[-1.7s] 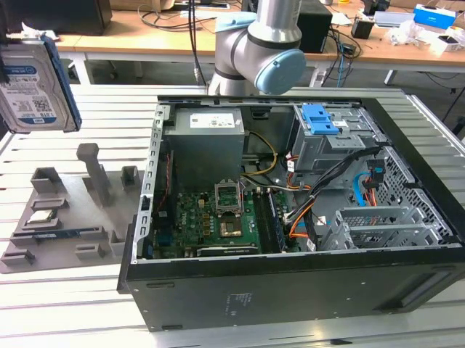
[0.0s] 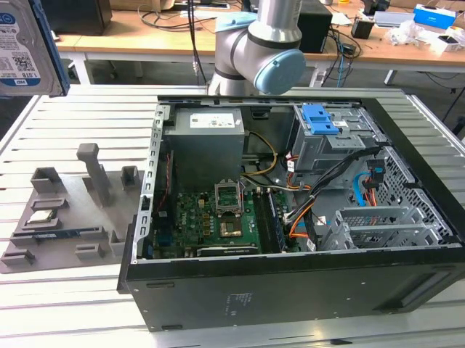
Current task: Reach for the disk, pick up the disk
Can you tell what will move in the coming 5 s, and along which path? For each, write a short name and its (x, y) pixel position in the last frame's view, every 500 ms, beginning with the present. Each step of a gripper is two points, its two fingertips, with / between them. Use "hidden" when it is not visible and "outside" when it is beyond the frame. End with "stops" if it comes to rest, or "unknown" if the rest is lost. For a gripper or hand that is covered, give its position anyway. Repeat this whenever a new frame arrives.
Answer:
hard disk in blue caddy: (15, 45) (20, 45) (24, 45) (51, 45) (68, 45) (88, 45) (103, 45) (122, 45) (140, 46) (161, 46) (183, 46)
black two-finger gripper: outside outside outside (18, 33)/(20, 28) (37, 34)/(40, 29) (61, 35)/(64, 30) (79, 35)/(81, 30) (100, 36)/(102, 31) (121, 36)/(122, 31) (142, 36)/(144, 31) (166, 37)/(167, 32)

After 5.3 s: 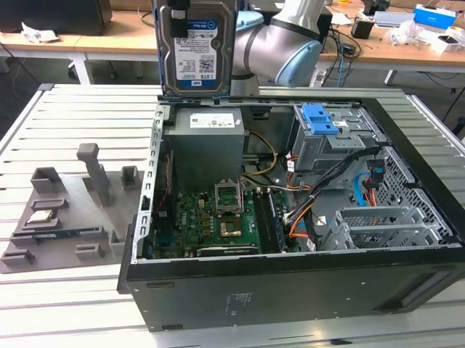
hard disk in blue caddy: (196, 46) (212, 46) (227, 46) (242, 46) (253, 48) (260, 51) (262, 57) (266, 66) (270, 75) (274, 89) (279, 102)
black two-finger gripper: (179, 37)/(180, 32) (196, 37)/(196, 32) (212, 37)/(212, 32) (228, 38)/(228, 33) (239, 40)/(239, 35) (246, 45)/(246, 39) (247, 52)/(247, 45) (250, 62)/(250, 55) (253, 73)/(252, 65) (257, 88)/(256, 80) (261, 104)/(260, 94)

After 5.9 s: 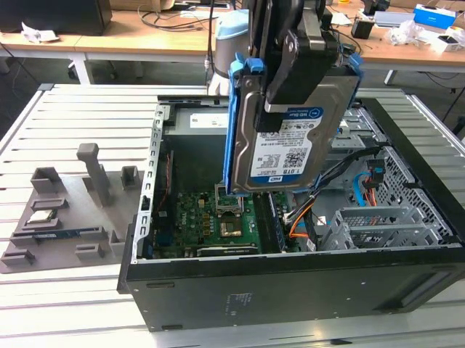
hard disk in blue caddy: (287, 127) (297, 145) (308, 155) (333, 158) (358, 160) (370, 161) (382, 162) (394, 163) (404, 164) (411, 166) (415, 168)
black two-finger gripper: (268, 131)/(267, 120) (276, 152)/(274, 139) (287, 164)/(284, 151) (314, 167)/(310, 154) (341, 168)/(336, 155) (355, 169)/(349, 156) (370, 170)/(363, 157) (384, 171)/(377, 158) (396, 172)/(389, 159) (404, 174)/(396, 160) (409, 177)/(401, 163)

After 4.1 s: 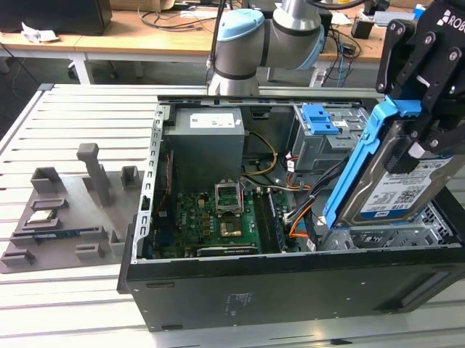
hard disk in blue caddy: (406, 164) (412, 166) (416, 168) (419, 171) (421, 173) (423, 174) (425, 176) (427, 176) (430, 173) (429, 167) (427, 162)
black two-finger gripper: (398, 173)/(391, 159) (405, 175)/(398, 161) (409, 177)/(402, 163) (412, 180)/(405, 166) (414, 181)/(407, 167) (416, 182)/(409, 169) (418, 184)/(411, 170) (420, 184)/(412, 170) (422, 181)/(415, 167) (420, 175)/(413, 161) (418, 170)/(411, 157)

